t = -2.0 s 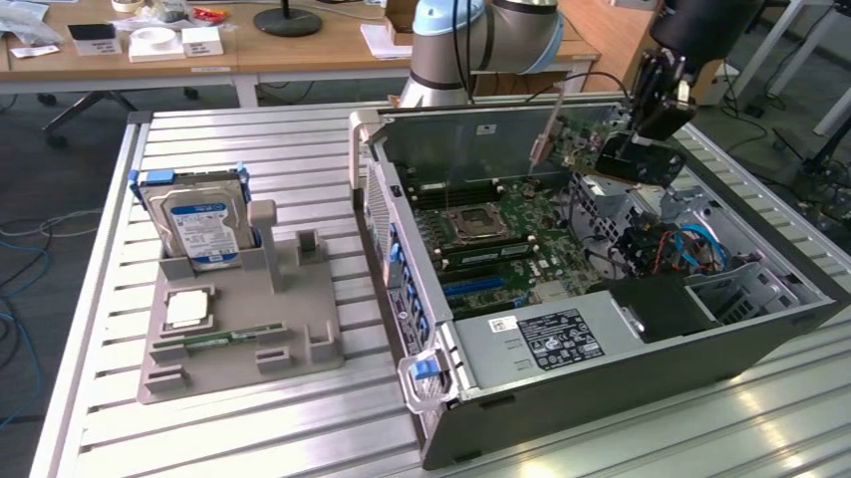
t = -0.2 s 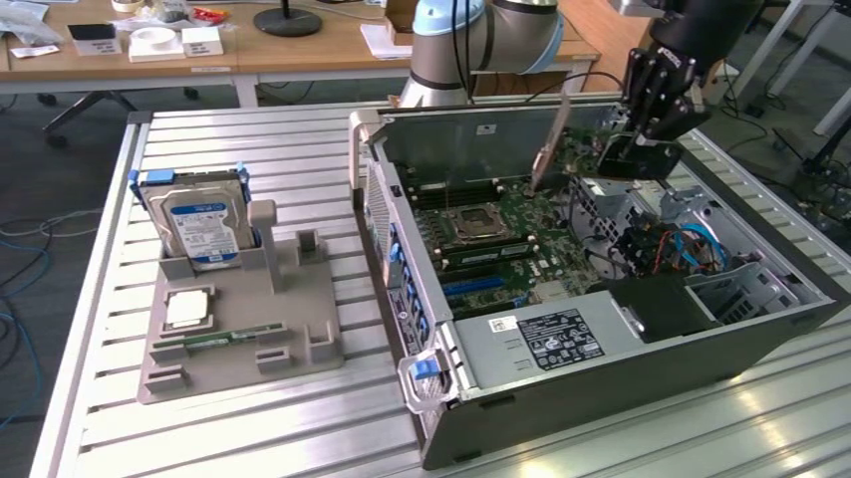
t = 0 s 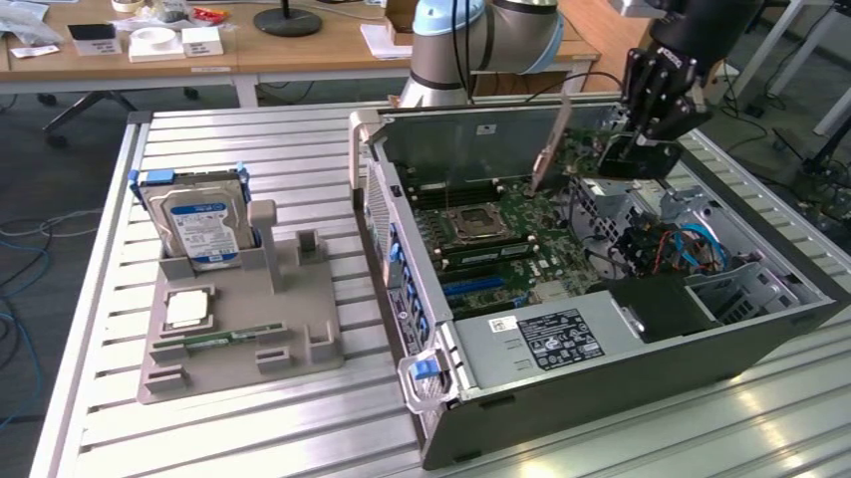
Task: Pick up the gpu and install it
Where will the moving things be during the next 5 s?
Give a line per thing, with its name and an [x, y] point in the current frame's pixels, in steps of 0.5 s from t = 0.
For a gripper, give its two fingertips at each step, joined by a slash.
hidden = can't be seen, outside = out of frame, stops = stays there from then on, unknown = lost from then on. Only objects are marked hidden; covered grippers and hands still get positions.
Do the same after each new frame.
graphics card: [608, 147] [608, 148] [608, 149] [608, 150] [605, 152] [603, 154] [600, 156] [594, 160] [588, 165] [581, 169] [578, 171]
gripper: [624, 149]/[630, 158] [624, 149]/[631, 158] [624, 149]/[631, 158] [624, 149]/[631, 158] [622, 150]/[630, 159] [619, 151]/[627, 160] [614, 153]/[622, 163] [608, 157]/[616, 166] [599, 162]/[607, 171] [593, 165]/[601, 174] [593, 165]/[601, 174]

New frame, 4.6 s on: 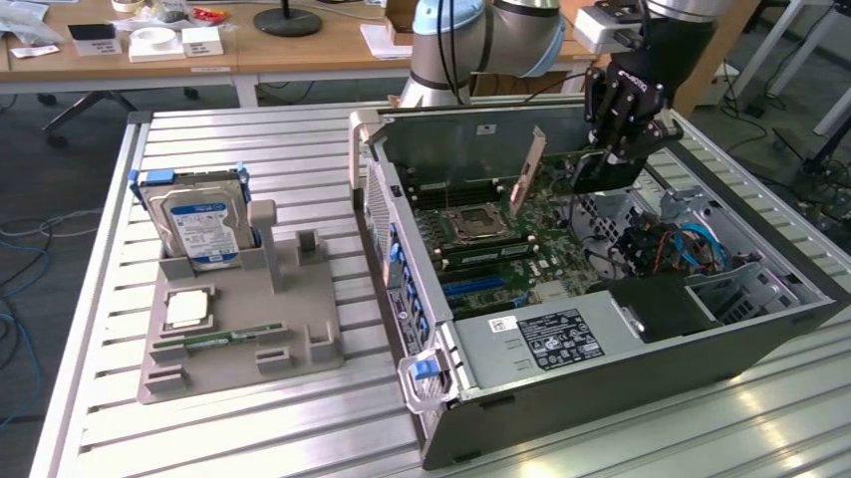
graphics card: [580, 170] [578, 172] [576, 174] [574, 175] [574, 176] [574, 176] [573, 176] [573, 177] [572, 181] [568, 184] [566, 186]
gripper: [593, 165]/[601, 174] [593, 165]/[601, 174] [590, 167]/[598, 177] [586, 170]/[594, 180] [586, 171]/[593, 180] [586, 171]/[593, 181] [586, 172]/[594, 181] [586, 172]/[594, 181] [584, 175]/[592, 184] stops

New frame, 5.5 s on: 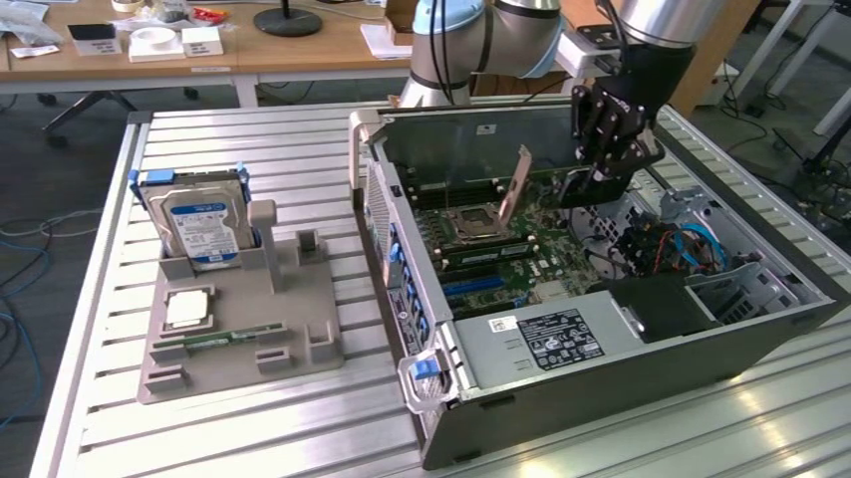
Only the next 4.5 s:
graphics card: [566, 187] [566, 187] [566, 188] [565, 190] [560, 194] [555, 197] [549, 199] [542, 201] [535, 205] [531, 207]
gripper: [580, 181]/[588, 190] [580, 182]/[587, 191] [580, 182]/[587, 191] [578, 183]/[586, 193] [574, 188]/[581, 197] [568, 191]/[574, 201] [564, 192]/[571, 202] [556, 194]/[563, 204] [548, 199]/[555, 208] [545, 200]/[552, 210]

